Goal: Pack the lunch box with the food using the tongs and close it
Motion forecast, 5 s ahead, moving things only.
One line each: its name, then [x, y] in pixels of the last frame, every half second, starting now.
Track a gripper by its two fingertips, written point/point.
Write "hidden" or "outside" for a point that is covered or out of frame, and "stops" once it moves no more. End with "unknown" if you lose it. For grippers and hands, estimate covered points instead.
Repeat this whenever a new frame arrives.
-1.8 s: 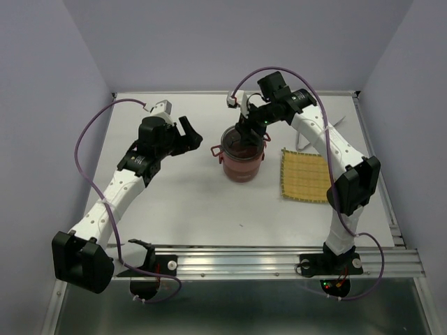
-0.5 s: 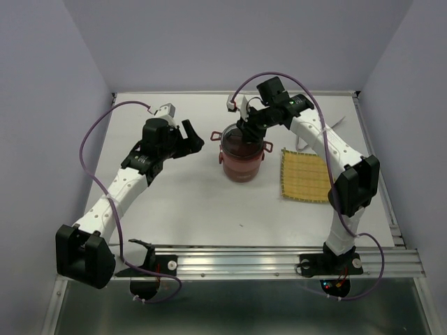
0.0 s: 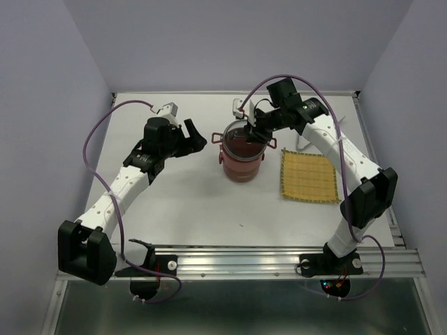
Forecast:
robot's left gripper: [188, 145]/[206, 141] [189, 145]/[207, 141] [189, 145]/[206, 141] [189, 145]/[206, 141] [190, 146]/[207, 142] [204, 140]/[207, 139] [219, 141]/[219, 141] [222, 140]/[222, 140] [210, 134]/[210, 134] [217, 102]/[217, 102] [233, 123]/[233, 123]
robot's right gripper: [245, 140]/[245, 134] [246, 145]/[245, 140] [242, 145]/[241, 139] [244, 143]/[244, 138] [245, 143]/[245, 138] [245, 143]/[244, 138] [244, 143]/[244, 138] [246, 142]/[246, 137] [246, 150]/[246, 135] [251, 144]/[258, 124] [277, 153]/[277, 153]

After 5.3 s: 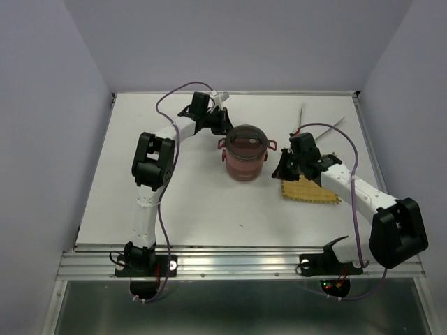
dark translucent lunch box lid: [247, 142] [246, 142] [249, 146] [256, 154] stops
red stacked lunch box: [245, 156] [245, 157] [248, 161] [254, 168] stops
robot's left gripper: [237, 134]/[237, 134] [236, 140]/[236, 140] [228, 148]/[228, 148] [232, 165]/[232, 165] [222, 159]/[222, 159] [218, 154]/[218, 154] [226, 150]/[226, 150] [231, 153]/[231, 153] [236, 152]/[236, 152] [236, 152]/[236, 152] [230, 146]/[230, 146]
robot's right gripper: [271, 176]/[271, 176] [264, 163]/[264, 163] [264, 150]/[264, 150] [263, 138]/[266, 139] [280, 114]/[296, 118] [249, 142]/[268, 143] [252, 150]/[264, 151] [253, 152]/[259, 152] [254, 151]/[260, 152] [253, 152]/[259, 153] [246, 150]/[269, 155]

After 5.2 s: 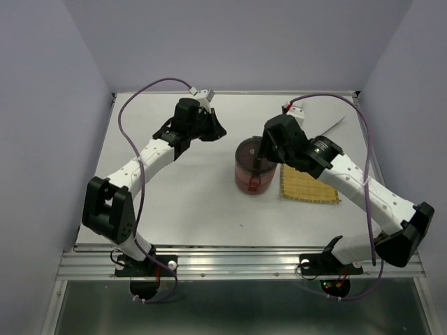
dark translucent lunch box lid: [256, 154] [256, 154] [256, 154] [256, 154] [256, 154] [256, 154] [256, 152] [256, 150] [255, 148] [254, 140] [254, 140]
red stacked lunch box: [255, 168] [255, 168] [255, 168] [255, 168] [255, 168] [255, 168] [254, 167] [254, 165] [253, 163] [253, 154] [253, 154]
robot's left gripper: [226, 132]/[226, 132] [247, 133]/[247, 133] [266, 138]/[266, 138] [268, 149]/[268, 149] [269, 150]/[269, 150] [269, 150]/[269, 150] [269, 150]/[269, 150] [269, 151]/[269, 151] [269, 152]/[269, 152] [266, 162]/[266, 162] [264, 152]/[264, 152]
robot's right gripper: [260, 148]/[273, 151] [261, 186]/[261, 186] [259, 190]/[259, 190] [255, 187]/[255, 187] [258, 188]/[258, 188] [254, 193]/[254, 193] [252, 184]/[252, 184] [254, 184]/[254, 184] [250, 179]/[250, 179] [263, 171]/[263, 171] [293, 155]/[293, 155]

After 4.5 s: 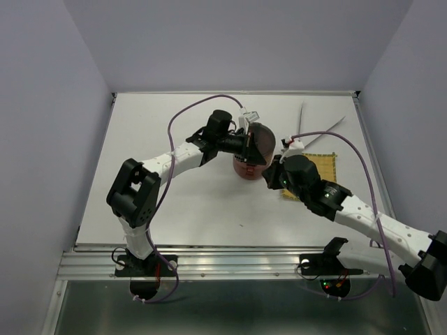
dark translucent lunch box lid: [254, 140] [254, 140] [254, 140] [254, 140] [242, 136] [232, 132] [230, 129] [228, 126] [228, 126] [244, 122] [259, 117]
red stacked lunch box: [253, 154] [253, 154] [253, 154] [253, 154] [241, 150] [232, 147] [230, 143] [228, 141] [228, 141] [243, 137] [257, 133]
robot's left gripper: [266, 162]/[266, 162] [264, 152]/[264, 152] [228, 141]/[228, 141] [233, 173]/[233, 173] [238, 172]/[238, 172] [224, 156]/[224, 156] [199, 113]/[199, 113] [193, 111]/[193, 111] [191, 110]/[191, 110] [193, 110]/[193, 110] [204, 114]/[204, 114]
robot's right gripper: [263, 171]/[263, 171] [293, 155]/[293, 155] [278, 120]/[278, 120] [260, 128]/[260, 128] [261, 142]/[261, 142] [242, 167]/[242, 167] [236, 130]/[237, 130] [223, 130]/[241, 124] [225, 127]/[242, 119] [255, 119]/[272, 112] [253, 121]/[269, 114]

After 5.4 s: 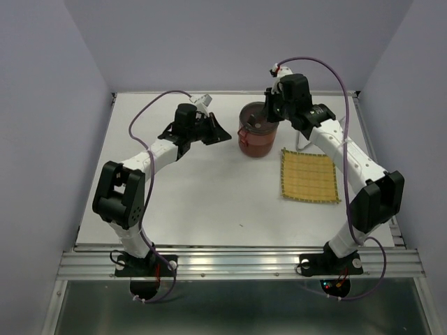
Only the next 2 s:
robot's left gripper: [230, 136]/[230, 136] [235, 136]/[235, 136] [237, 136]/[237, 136] [243, 132]/[243, 132] [238, 134]/[238, 134]

